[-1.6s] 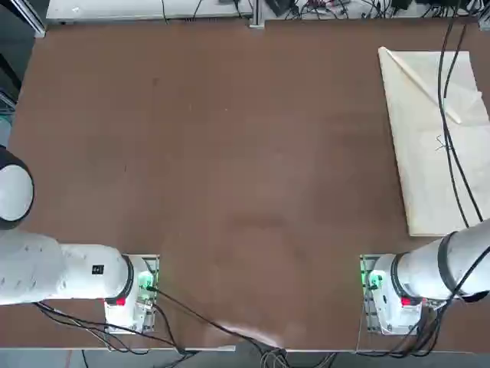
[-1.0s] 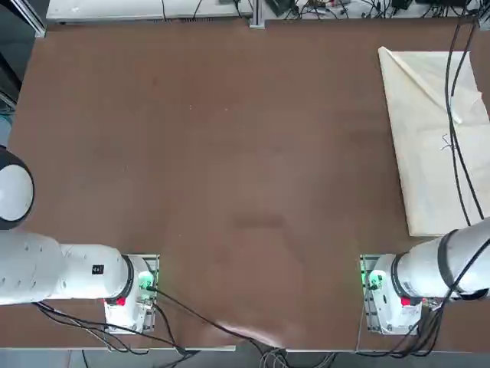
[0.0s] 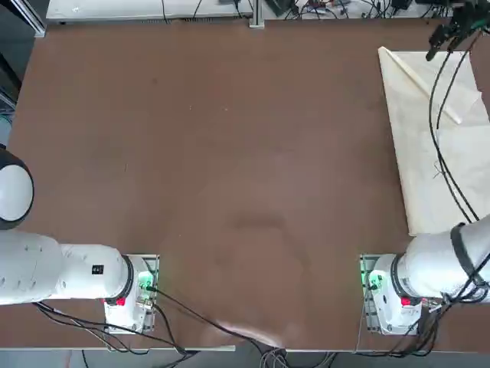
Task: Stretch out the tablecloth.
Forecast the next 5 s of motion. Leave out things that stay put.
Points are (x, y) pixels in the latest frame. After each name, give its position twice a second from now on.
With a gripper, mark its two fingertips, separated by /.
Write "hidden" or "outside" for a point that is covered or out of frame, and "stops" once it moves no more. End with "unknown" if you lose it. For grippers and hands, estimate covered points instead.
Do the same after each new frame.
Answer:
right gripper: (429, 59)/(450, 51) (446, 68)/(464, 58) (458, 81)/(474, 70) (463, 94)/(478, 83) (466, 100)/(480, 90) (468, 100)/(479, 92) (470, 98)/(477, 92) (471, 96)/(476, 92) (467, 92)/(470, 89) (451, 84)/(454, 81) (426, 76)/(429, 73)

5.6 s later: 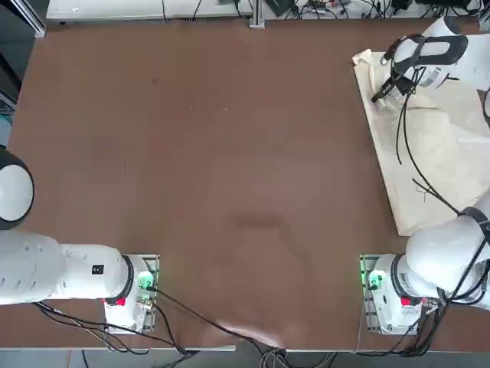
cream tablecloth: (434, 143) (432, 142) (429, 141) (426, 141) (424, 140) (422, 140) (419, 140) (416, 140) (413, 141) stops
right gripper: (391, 69)/(394, 66) (370, 66)/(373, 63) (354, 65)/(357, 62) (344, 66)/(345, 63) (336, 68)/(335, 65) (328, 70)/(325, 67) (325, 65)/(323, 63) (324, 61)/(322, 58) (322, 60)/(320, 57) (321, 59)/(318, 56) (321, 56)/(318, 53)

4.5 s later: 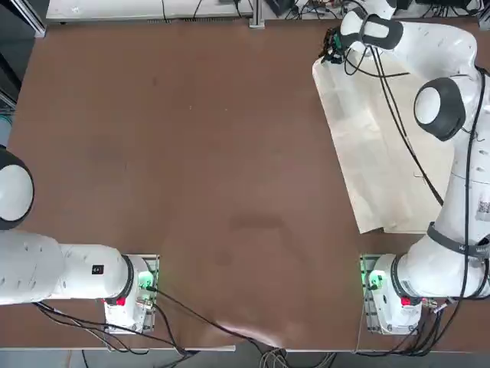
cream tablecloth: (411, 141) (410, 141) (407, 141) (405, 141) (402, 141) stops
right gripper: (321, 59)/(318, 56) (321, 56)/(318, 53) (318, 54)/(315, 51) (313, 53)/(311, 50) (307, 53)/(305, 49) (302, 53)/(300, 50) (300, 54)/(298, 50) (300, 54)/(299, 50) (302, 54)/(300, 51) stops

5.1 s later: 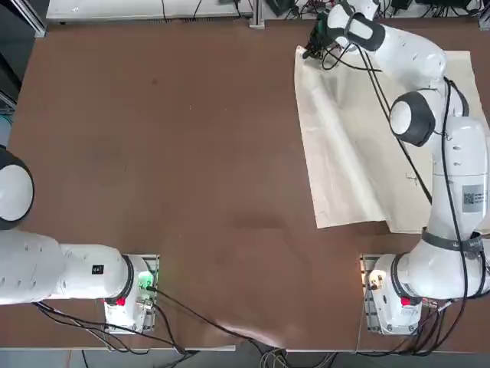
right gripper: (305, 55)/(303, 51) (302, 56)/(301, 52) (297, 56)/(296, 52) (294, 57)/(292, 52) (297, 56)/(296, 48) (300, 57)/(300, 43) (302, 54)/(303, 33) (314, 37)/(314, 13) (336, 23)/(334, 0) outside outside

